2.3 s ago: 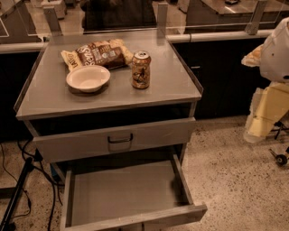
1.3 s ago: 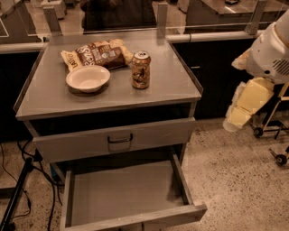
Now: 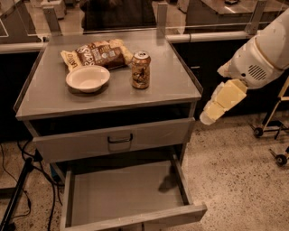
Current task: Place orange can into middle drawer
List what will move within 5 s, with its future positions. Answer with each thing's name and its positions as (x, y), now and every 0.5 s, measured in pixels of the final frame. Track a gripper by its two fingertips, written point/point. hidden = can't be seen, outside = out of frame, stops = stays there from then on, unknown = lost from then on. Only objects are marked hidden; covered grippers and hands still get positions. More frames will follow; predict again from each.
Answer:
robot gripper: (204, 121)/(219, 71) (187, 113)/(206, 68) (180, 109)/(200, 67) (167, 110)/(188, 71) (156, 110)/(176, 73) (149, 108)/(171, 74) (144, 102)/(167, 71) (141, 94)/(163, 65) (135, 89)/(156, 62) (135, 85)/(149, 67) (136, 81)/(143, 71)

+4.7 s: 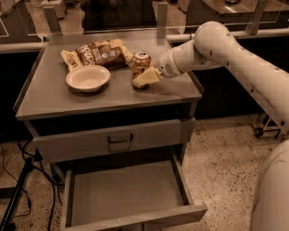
orange can: (141, 70) (141, 69) (140, 70) (144, 69) (149, 72) (153, 81) (156, 87) (161, 111) (158, 119) (154, 128) (151, 136)
robot gripper: (135, 83)/(146, 68) (136, 81)/(142, 71) (136, 80)/(142, 71) (139, 81)/(146, 70) (142, 84)/(149, 74) (145, 94)/(153, 83) (148, 99)/(156, 88) (152, 123)/(160, 112) (149, 131)/(158, 119) (144, 139)/(155, 127) (141, 146)/(153, 135)

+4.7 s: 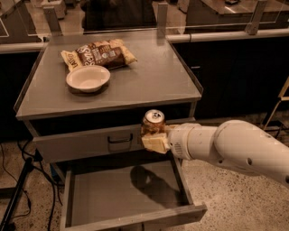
orange can: (153, 130) (150, 139) (146, 148) (143, 156) (142, 160) (139, 165) (138, 166) (137, 171) (138, 175) (137, 176) (136, 177)
robot gripper: (143, 141)/(154, 129) (140, 148)/(152, 138) (136, 156)/(150, 148) (133, 163)/(148, 156) (131, 168)/(146, 161) (128, 173)/(144, 166) (127, 174)/(144, 168) (126, 178)/(144, 173) (128, 181)/(145, 177) (127, 182)/(144, 178) (126, 183)/(144, 180)

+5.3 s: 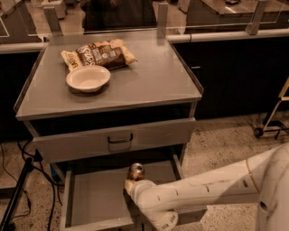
orange can: (135, 176) (136, 176) (137, 175) (137, 173) (136, 172) (134, 175) (134, 176) (133, 177) (131, 178) (131, 181) (130, 186)
robot gripper: (126, 182)/(143, 180) (126, 182)/(144, 180) (127, 180)/(144, 178) (127, 178)/(145, 177) (126, 177)/(144, 176) (125, 180)/(142, 179) (124, 181)/(141, 180) (123, 182)/(140, 181) (122, 183)/(139, 182) (122, 186)/(139, 185) (121, 191)/(138, 191)

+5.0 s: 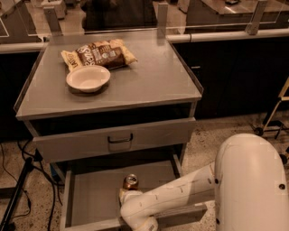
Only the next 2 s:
robot gripper: (121, 191)/(138, 191) (121, 192)/(138, 192) (121, 193)/(138, 193) (117, 194)/(141, 194) (109, 196)/(150, 196)

